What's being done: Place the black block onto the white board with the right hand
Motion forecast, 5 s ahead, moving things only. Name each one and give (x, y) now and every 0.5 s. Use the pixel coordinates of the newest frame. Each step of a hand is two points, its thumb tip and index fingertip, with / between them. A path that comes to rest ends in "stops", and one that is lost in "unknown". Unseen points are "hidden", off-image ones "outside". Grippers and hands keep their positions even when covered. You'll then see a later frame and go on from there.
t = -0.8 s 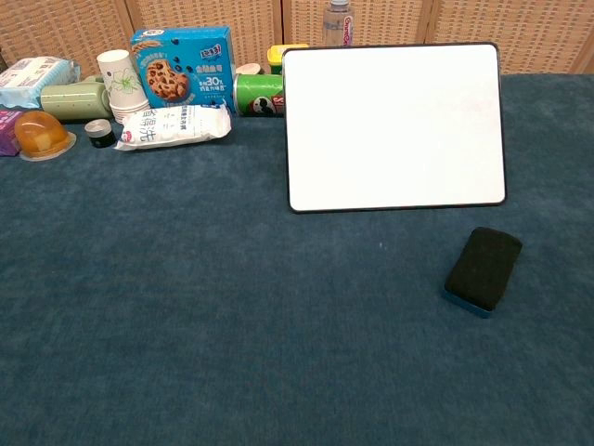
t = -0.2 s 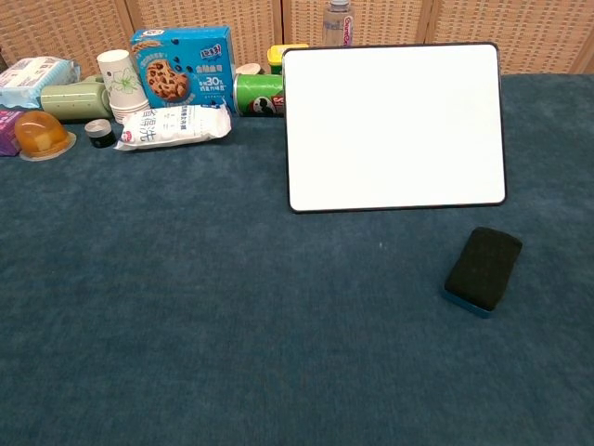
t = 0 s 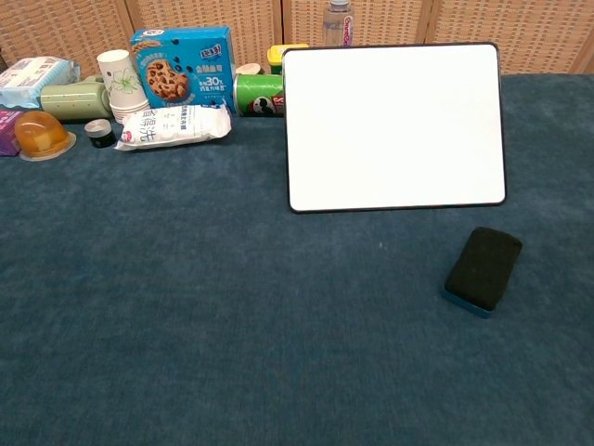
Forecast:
black eraser block with blue base: (483, 272) (483, 272) (483, 272) (482, 253) (473, 214) (435, 110) (405, 84) (398, 98) (399, 109) stops
five-fingered robot hand: outside (554, 287)/(490, 218) (525, 303)/(466, 248) (507, 284)/(463, 233) (481, 245)/(455, 196) (429, 141)/(424, 91) (399, 113)/(397, 67) (389, 127)/(385, 76) (391, 138)/(376, 48) (425, 124)/(418, 11) outside

